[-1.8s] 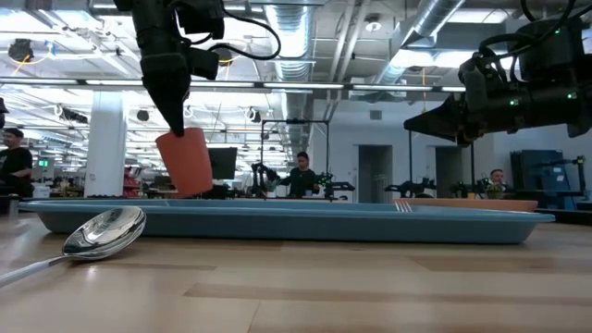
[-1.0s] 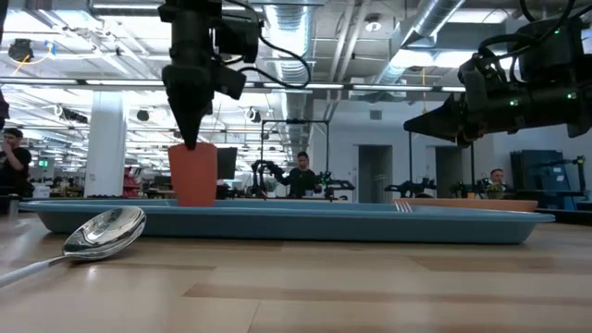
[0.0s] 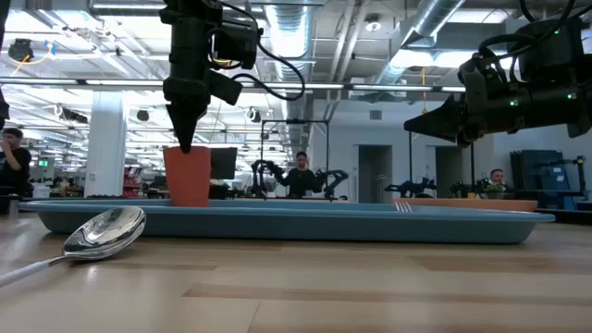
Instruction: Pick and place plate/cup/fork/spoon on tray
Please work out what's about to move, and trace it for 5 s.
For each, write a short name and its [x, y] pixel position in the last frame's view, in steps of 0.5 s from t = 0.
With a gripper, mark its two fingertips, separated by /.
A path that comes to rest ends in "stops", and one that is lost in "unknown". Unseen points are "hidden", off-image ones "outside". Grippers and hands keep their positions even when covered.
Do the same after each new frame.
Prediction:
robot's left gripper: [186, 152]/[186, 152] [184, 152]/[184, 152] [181, 151]/[181, 151] [180, 151]/[178, 151] [190, 139]/[189, 139] [204, 108]/[203, 106] [213, 84]/[212, 83] [180, 99]/[180, 99] [161, 113]/[161, 113] stops
robot's right gripper: [404, 123]/[404, 123] [404, 123]/[404, 123] [404, 123]/[404, 123] [404, 123]/[404, 123] [404, 123]/[404, 123] [404, 122]/[404, 122] [404, 122]/[404, 122] [404, 133]/[404, 133] [403, 149]/[406, 151] [397, 166]/[404, 167] [421, 170]/[425, 166]

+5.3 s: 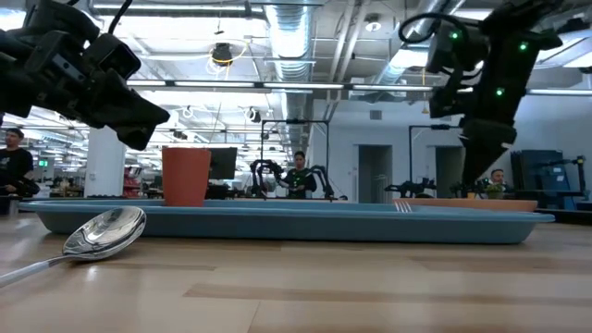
peach plate: [465, 206] [465, 206] [465, 206] [462, 203] [414, 186] [356, 166] [300, 159] [261, 169] [246, 177] [242, 184] [242, 187]
robot's right gripper: [462, 185]/[463, 180] [464, 199]/[466, 193] [466, 206]/[467, 202] [472, 218]/[472, 216] [435, 164]/[436, 164] [367, 146]/[367, 146] [316, 142]/[315, 142] [298, 180]/[297, 179] [287, 178]/[285, 177] [287, 200]/[285, 199] [292, 205]/[287, 203]

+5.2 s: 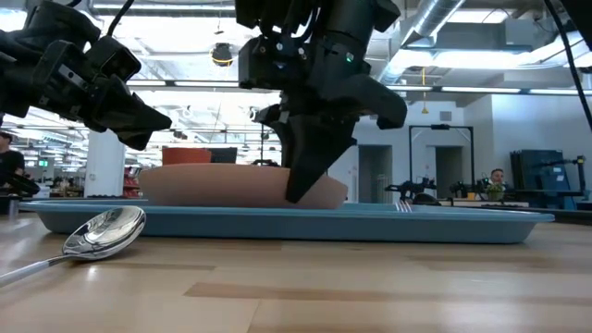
metal spoon with orange handle: [70, 252] [70, 252] [70, 252] [70, 252] [70, 252] [70, 252] [70, 252] [86, 254] [100, 256] stops
robot's left gripper: [168, 125]/[168, 125] [168, 125]/[168, 125] [168, 125]/[168, 125] [160, 131]/[160, 131] [150, 112]/[150, 112] [133, 116]/[131, 115] [112, 170]/[101, 160] [119, 230]/[108, 217] [162, 217]/[158, 199] [186, 223]/[178, 206] [188, 217]/[184, 210]
robot's right gripper: [290, 203]/[285, 201] [293, 202]/[284, 199] [310, 176]/[295, 174] [338, 149]/[337, 149] [366, 123]/[366, 123] [377, 121]/[377, 121] [391, 117]/[390, 117] [407, 117]/[406, 117] [415, 114]/[414, 114] stops

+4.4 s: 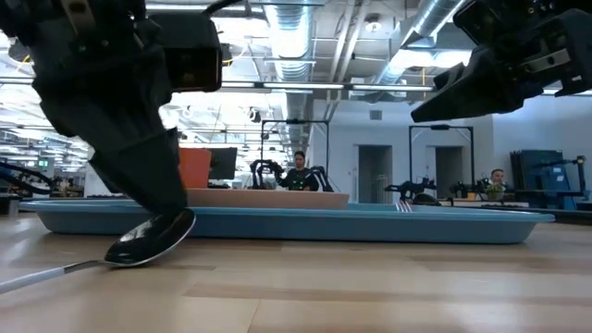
metal spoon with orange handle: [104, 257] [102, 260] [99, 262] [91, 256] [66, 241] [26, 253] [26, 253] [26, 253] [33, 236] [44, 207] [262, 154]
robot's left gripper: [183, 225]/[177, 210] [187, 218]/[182, 209] [186, 215]/[185, 214] [180, 207]/[180, 207] [130, 200]/[130, 200] [97, 209]/[94, 204] [118, 206]/[105, 189] [105, 223]/[90, 211] [95, 245]/[84, 239] [120, 186]/[119, 186] [250, 105]/[250, 104]
robot's right gripper: [414, 114]/[414, 114] [414, 114]/[413, 114] [414, 114]/[413, 114] [414, 114]/[414, 114] [415, 114]/[414, 114] [415, 114]/[414, 114] [414, 114]/[414, 114] [414, 114]/[414, 114] [415, 114]/[414, 114] [415, 114]/[414, 114] [395, 88]/[394, 90]

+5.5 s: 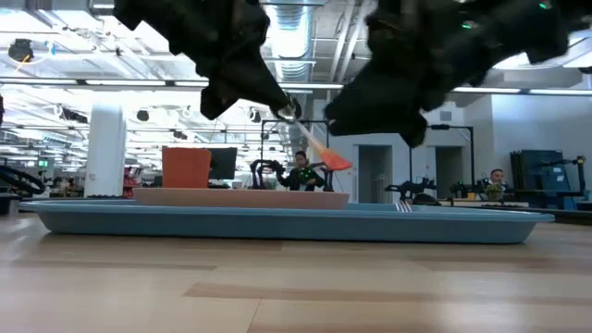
metal spoon with orange handle: [316, 143] [324, 137] [325, 137] [329, 141] [334, 142] [368, 153] [386, 181] [386, 203] [385, 209] stops
robot's left gripper: [284, 104]/[284, 104] [287, 120]/[287, 120] [289, 118]/[289, 118] [287, 119]/[287, 119] [272, 123]/[276, 116] [250, 74]/[249, 64] [193, 27]/[191, 24] [177, 24]/[177, 24] [177, 29]/[177, 29] stops
robot's right gripper: [323, 114]/[329, 131] [304, 122]/[318, 125] [299, 136]/[310, 138] [307, 140]/[308, 141] [310, 143]/[311, 144] [349, 139]/[350, 139] [375, 176]/[376, 177] [373, 215]/[375, 216] [379, 218]/[383, 219] [375, 217]/[387, 220] [379, 216]/[390, 219]

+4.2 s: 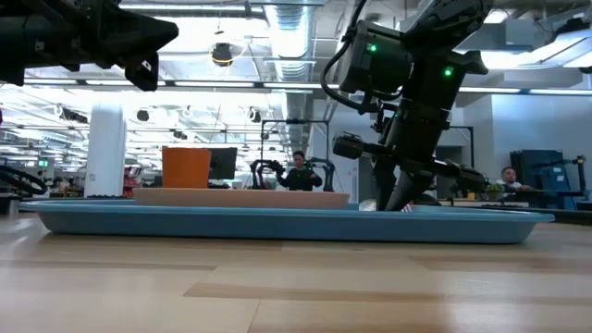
robot's right gripper: [377, 217]/[386, 220] [378, 217]/[390, 220] [379, 216]/[390, 218] [368, 192]/[379, 194] [304, 185]/[305, 185] [322, 203]/[324, 204] [330, 205]/[332, 205] [332, 190]/[335, 190] [299, 126]/[300, 126] [342, 97]/[342, 97] [408, 87]/[408, 87]

